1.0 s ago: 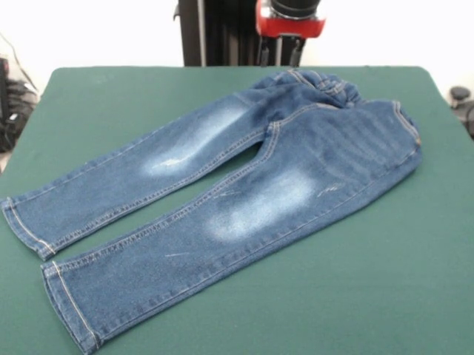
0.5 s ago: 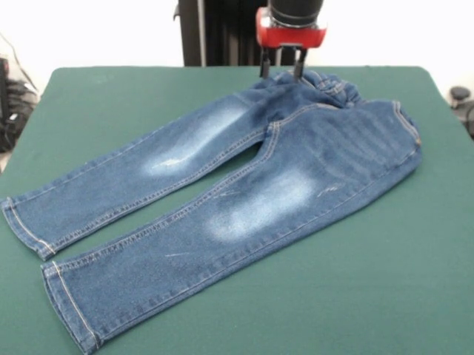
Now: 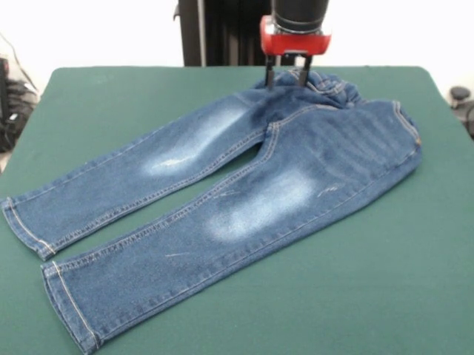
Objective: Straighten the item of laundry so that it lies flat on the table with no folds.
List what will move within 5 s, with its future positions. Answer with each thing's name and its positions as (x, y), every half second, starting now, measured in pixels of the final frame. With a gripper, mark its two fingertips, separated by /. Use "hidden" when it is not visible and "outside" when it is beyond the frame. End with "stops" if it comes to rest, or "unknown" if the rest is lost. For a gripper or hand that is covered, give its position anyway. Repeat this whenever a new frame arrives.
red and black robot gripper: (269, 89)/(302, 88) (271, 89)/(304, 87) (273, 89)/(307, 88) (279, 86)/(313, 88) (291, 76)/(322, 81) (297, 65)/(327, 70) (295, 59)/(324, 65) (284, 57)/(314, 60) (260, 54)/(293, 57) (230, 52)/(267, 57) (214, 49)/(254, 53)

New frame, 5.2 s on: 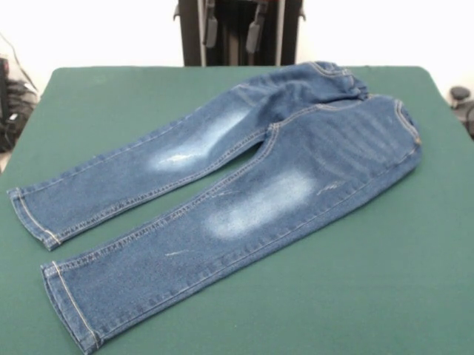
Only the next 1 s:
red and black robot gripper: (210, 48)/(250, 53) (205, 42)/(249, 48) (205, 40)/(253, 47)

